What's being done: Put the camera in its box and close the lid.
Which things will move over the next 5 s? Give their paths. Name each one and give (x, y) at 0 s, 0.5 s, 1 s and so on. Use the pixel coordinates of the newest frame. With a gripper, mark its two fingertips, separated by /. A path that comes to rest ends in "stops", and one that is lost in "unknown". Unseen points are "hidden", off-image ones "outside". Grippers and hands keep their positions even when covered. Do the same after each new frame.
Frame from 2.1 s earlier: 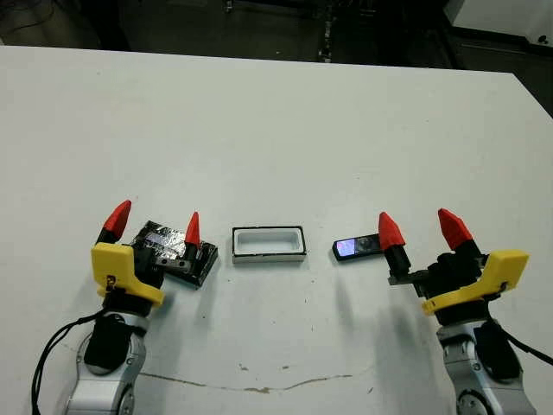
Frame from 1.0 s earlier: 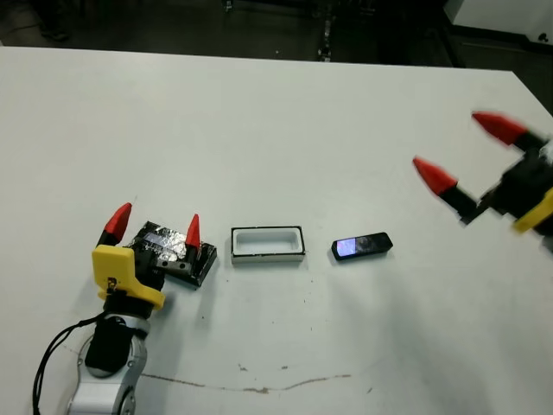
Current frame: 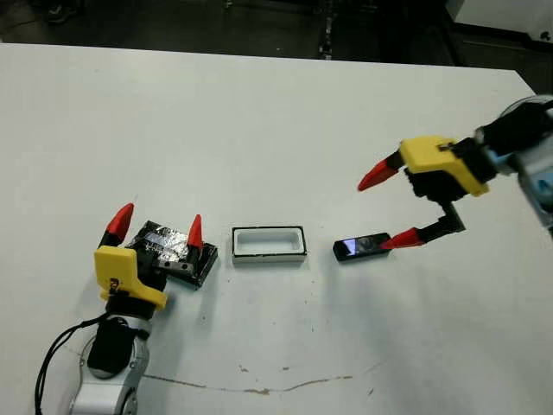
small black camera: (363, 246) (363, 246) (363, 246) (363, 246) (363, 246) (364, 246) (348, 240) (321, 228) (293, 216) (276, 218) (271, 228)
right gripper: (380, 246)/(359, 189) (373, 258)/(347, 207) (369, 264)/(347, 217) (365, 270)/(346, 228) (361, 273)/(346, 236) (357, 262)/(348, 237) (339, 250)/(334, 230) (310, 237)/(308, 217) (281, 225)/(282, 203) (264, 227)/(265, 204) (259, 237)/(260, 215)

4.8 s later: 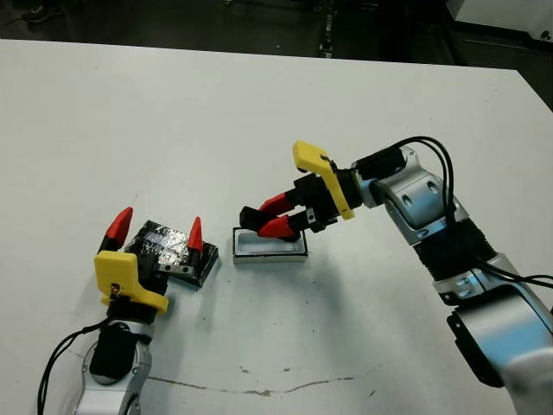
small black camera: (270, 225) (274, 233) (275, 235) (272, 239) stops
left gripper: (131, 207)/(198, 217) (130, 207)/(198, 217) (130, 207)/(198, 217) (130, 207)/(198, 217) (130, 207)/(198, 217) (130, 207)/(197, 217) (127, 207)/(195, 218) (119, 195)/(189, 209) (120, 157)/(176, 201) (152, 154)/(162, 220) (196, 210)/(162, 271)
right gripper: (257, 233)/(258, 211) (262, 243)/(263, 220) (262, 245)/(263, 222) (266, 255)/(264, 227) (270, 265)/(265, 225) (289, 227)/(289, 175) (346, 180)/(378, 147) (381, 213)/(397, 201) (393, 226)/(400, 224) (394, 228)/(400, 226) (397, 230)/(402, 227)

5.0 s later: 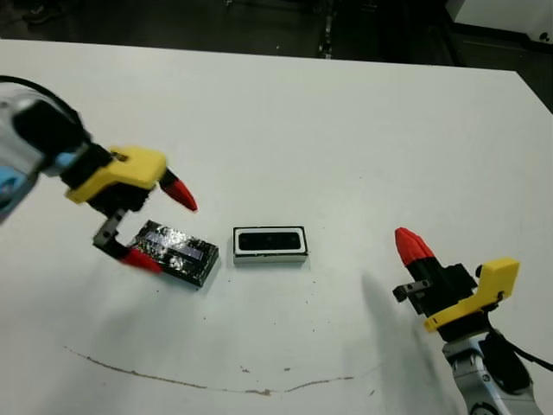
glossy black box lid: (173, 252) (173, 252) (173, 252) (173, 252) (173, 252) (173, 252) (173, 244) (174, 230) (182, 224) (202, 229) (222, 235)
left gripper: (196, 210)/(162, 271) (199, 217)/(164, 272) (200, 223)/(165, 274) (198, 229)/(163, 280) (192, 229)/(160, 278) (188, 226)/(159, 273) (183, 219)/(162, 262) (177, 210)/(166, 250) (179, 207)/(178, 245) (196, 213)/(200, 251) (212, 218)/(223, 258)

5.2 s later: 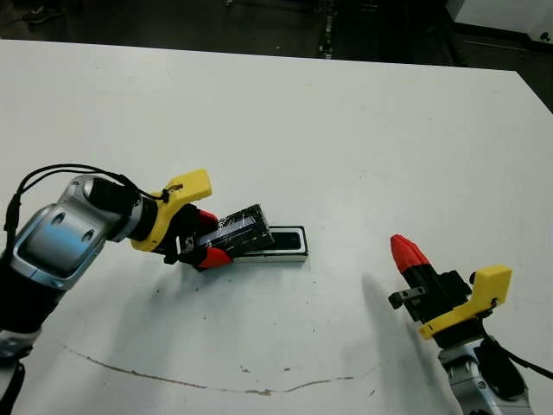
glossy black box lid: (230, 237) (239, 236) (247, 235) (258, 237) (270, 240) (276, 243) (276, 244) (268, 243) stops
left gripper: (219, 220)/(232, 260) (228, 220)/(241, 259) (237, 219)/(249, 258) (249, 219)/(258, 259) (266, 221)/(270, 262) (271, 224)/(276, 264) (282, 224)/(286, 265) (290, 223)/(287, 276) (256, 221)/(258, 276) (203, 208)/(215, 260) (168, 182)/(188, 227)

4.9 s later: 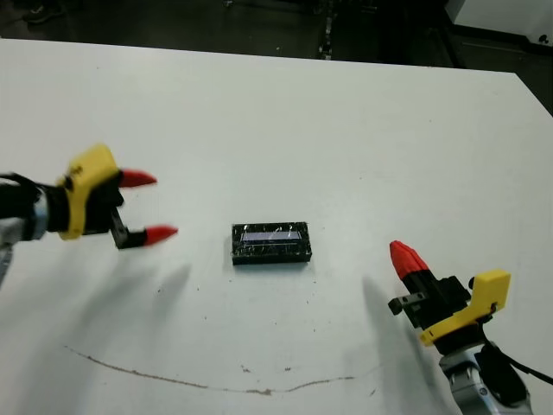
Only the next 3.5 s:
left gripper: (157, 181)/(178, 230) (212, 189)/(227, 217) (266, 197)/(276, 203) (286, 221)/(290, 224) (289, 225)/(293, 227) (270, 197)/(274, 201) (134, 150)/(140, 152) (141, 194)/(147, 196)
right gripper: (391, 243)/(396, 240) (389, 244)/(395, 241) (388, 245)/(394, 242) (387, 246)/(392, 243) (387, 245)/(392, 242) (388, 245)/(393, 242) (401, 223)/(406, 220) (411, 204)/(417, 201)

